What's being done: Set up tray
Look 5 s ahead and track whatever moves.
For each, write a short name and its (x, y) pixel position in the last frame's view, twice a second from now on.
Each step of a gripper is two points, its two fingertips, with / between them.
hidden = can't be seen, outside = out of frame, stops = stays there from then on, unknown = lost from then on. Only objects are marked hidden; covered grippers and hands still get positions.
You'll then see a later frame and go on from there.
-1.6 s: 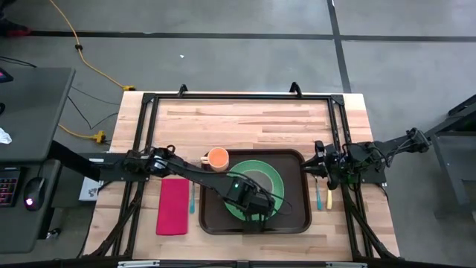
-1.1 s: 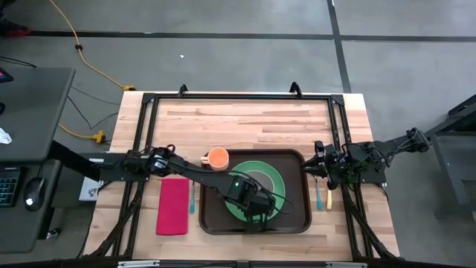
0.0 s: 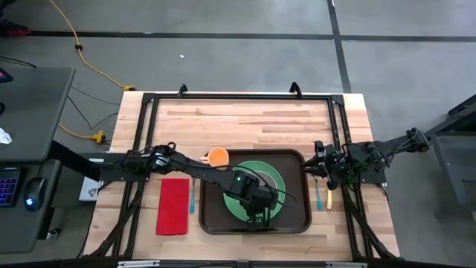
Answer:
robot's left gripper: (258, 208)/(258, 211) (257, 207)/(258, 212) (252, 204)/(253, 209) (248, 194)/(249, 199) (246, 189)/(247, 194) (242, 190)/(243, 195) (240, 186)/(240, 191) (239, 184)/(240, 188) (238, 185)/(239, 190) (238, 180)/(239, 185) (221, 183)/(222, 188)

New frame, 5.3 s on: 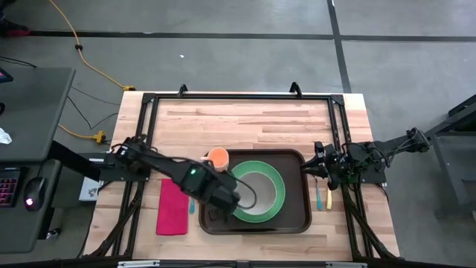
robot's left gripper: (217, 188)/(219, 193) (205, 189)/(207, 194) (188, 191)/(191, 195) (178, 192)/(181, 196) (169, 192)/(173, 195) (157, 197)/(162, 198) (156, 199)/(160, 200) (156, 200)/(160, 201) (155, 200)/(160, 202) (157, 198)/(168, 201) (158, 202)/(169, 203)

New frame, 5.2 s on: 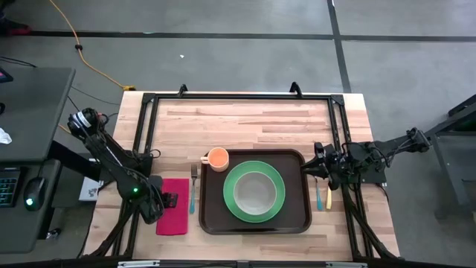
pink napkin: (173, 206) (173, 206) (172, 206) (170, 205) (170, 204) (172, 202) (167, 194) (167, 180) (179, 166) (193, 159) (216, 159)
robot's left gripper: (157, 201)/(168, 203) (157, 200)/(168, 202) (157, 200)/(168, 202) (160, 199)/(164, 199) (163, 198)/(163, 198) (166, 196)/(166, 196) (163, 193)/(163, 193) (162, 180)/(162, 180) (171, 165)/(171, 165) (180, 162)/(180, 162) (208, 160)/(208, 160)
robot's right gripper: (302, 172)/(301, 169) (302, 172)/(301, 169) (302, 172)/(301, 169) (302, 172)/(301, 169) (302, 172)/(301, 169) (302, 172)/(301, 169) (302, 171)/(301, 168) (303, 170)/(302, 167) (305, 167)/(304, 164) (306, 159)/(305, 156) (307, 161)/(305, 158)

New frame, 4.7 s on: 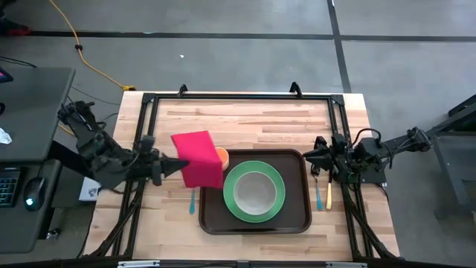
pink napkin: (199, 159) (227, 160) (246, 166) (255, 168) (258, 168) (259, 168) (260, 167) (261, 164) (261, 167) (259, 168) (257, 168)
robot's left gripper: (190, 161)/(190, 162) (217, 160)/(217, 160) (238, 165)/(238, 165) (248, 169)/(248, 169) (251, 166)/(251, 166) (251, 167)/(251, 167) (251, 167)/(251, 167) (253, 162)/(253, 162) (253, 163)/(253, 163) (249, 168)/(250, 169) (244, 172)/(244, 173)
robot's right gripper: (305, 159)/(303, 157) (303, 163)/(301, 160) (295, 159)/(293, 156) (293, 163)/(289, 159) (283, 171)/(275, 164) (276, 172)/(269, 165) (275, 173)/(268, 167) (273, 173)/(269, 170) (272, 174)/(272, 173) (272, 174)/(272, 174) (275, 170)/(275, 170)

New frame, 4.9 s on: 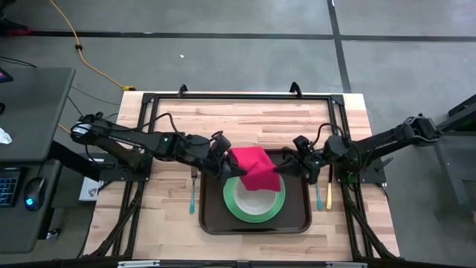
pink napkin: (257, 168) (256, 165) (257, 162) (257, 163) (258, 162) (260, 161) (262, 160) (262, 161) (263, 163) (268, 166) (277, 167)
robot's left gripper: (245, 173)/(246, 174) (247, 163)/(247, 164) (247, 163)/(247, 163) (249, 163)/(249, 163) (249, 161)/(249, 161) (254, 157)/(254, 157) (256, 157)/(256, 157) (255, 156)/(257, 159) (254, 158)/(256, 164) (239, 155)/(242, 161) (223, 158)/(226, 164)

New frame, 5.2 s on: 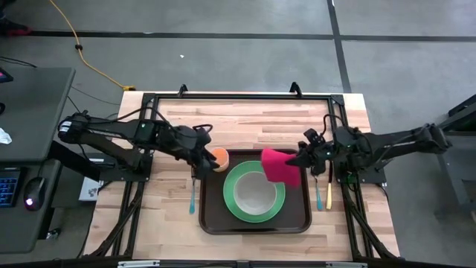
pink napkin: (280, 167) (293, 167) (299, 173) (299, 184) (295, 187) (292, 187) (296, 190) stops
robot's left gripper: (216, 159)/(219, 166) (206, 145)/(210, 153) (188, 131)/(193, 139) (178, 127)/(182, 135) (174, 125)/(178, 134) (170, 124)/(174, 132) (170, 125)/(174, 133) stops
robot's right gripper: (285, 162)/(285, 162) (296, 163)/(296, 163) (300, 169)/(300, 169) (300, 178)/(300, 178) (296, 180)/(296, 180) (294, 180)/(294, 180) (297, 187)/(297, 187) (299, 190)/(299, 190) (304, 195)/(304, 195) (306, 197)/(306, 197) (302, 192)/(302, 192)

